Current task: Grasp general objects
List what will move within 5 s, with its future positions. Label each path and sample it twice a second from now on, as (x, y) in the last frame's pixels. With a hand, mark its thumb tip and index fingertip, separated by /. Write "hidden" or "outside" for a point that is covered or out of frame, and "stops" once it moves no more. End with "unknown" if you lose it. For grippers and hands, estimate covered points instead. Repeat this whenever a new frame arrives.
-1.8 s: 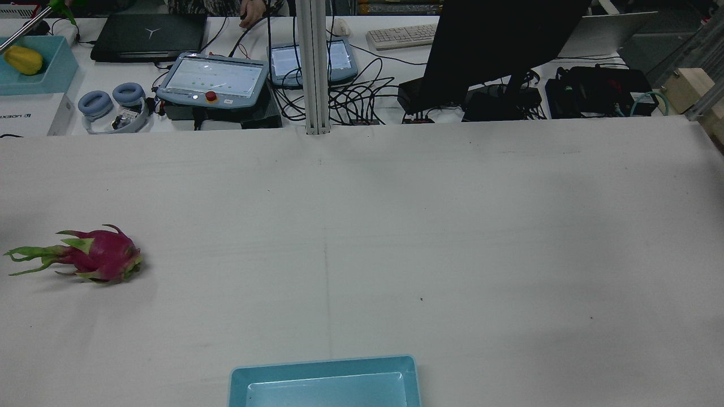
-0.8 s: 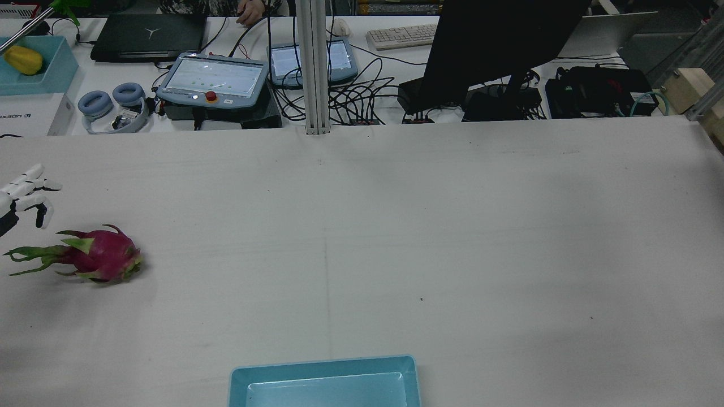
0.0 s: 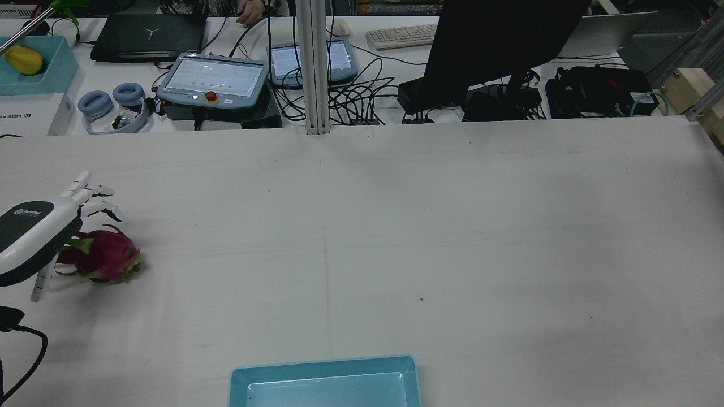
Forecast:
pink dragon fruit: (93, 256) (93, 256) (93, 256) (93, 256) (93, 256) (94, 258) (95, 260) (93, 262) (89, 263) (98, 259) (164, 268)
five-fingered robot hand: (35, 300)/(120, 220) (52, 292)/(134, 218) (67, 286)/(146, 217) (72, 284)/(147, 224) (76, 283)/(147, 231) (75, 286)/(143, 240) (74, 288)/(139, 249) (71, 289)/(136, 254) (69, 289)/(131, 255) (74, 289)/(140, 250) (123, 302)/(205, 263)

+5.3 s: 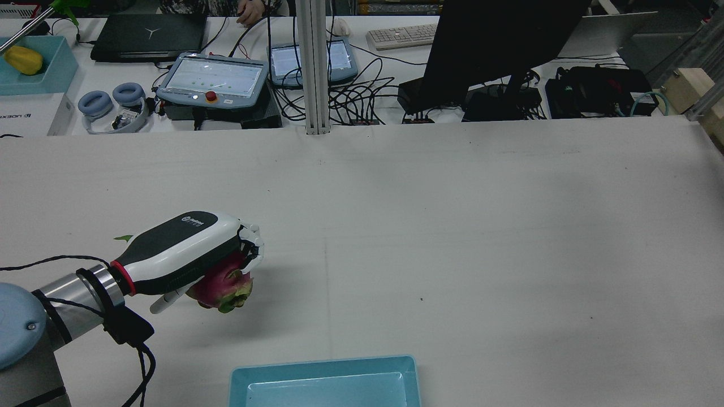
pink dragon fruit: (206, 274) hidden hidden hidden hidden (336, 406) stops
five-fingered robot hand: (154, 311)/(246, 271) (204, 345)/(293, 319) (254, 379)/(341, 367) (296, 406)/(381, 406) (292, 406)/(379, 406) (276, 406)/(394, 405) (242, 398)/(338, 361) (208, 303)/(280, 246) (142, 233)/(191, 174) (69, 207)/(108, 147) (28, 215)/(55, 154)

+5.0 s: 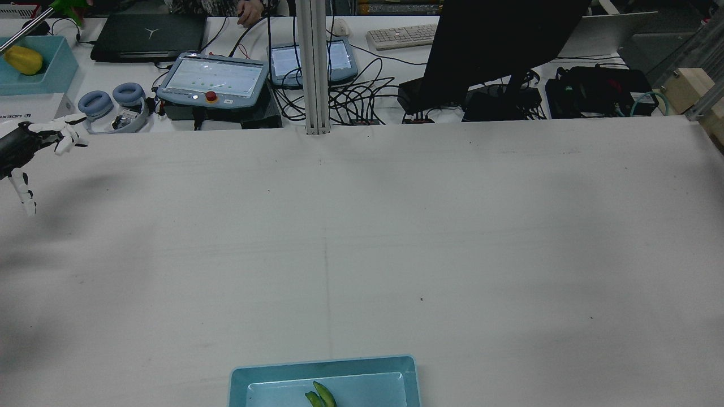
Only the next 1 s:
five-fingered robot hand: (31, 215)/(58, 154) (2, 217)/(25, 154) (0, 222)/(3, 160)

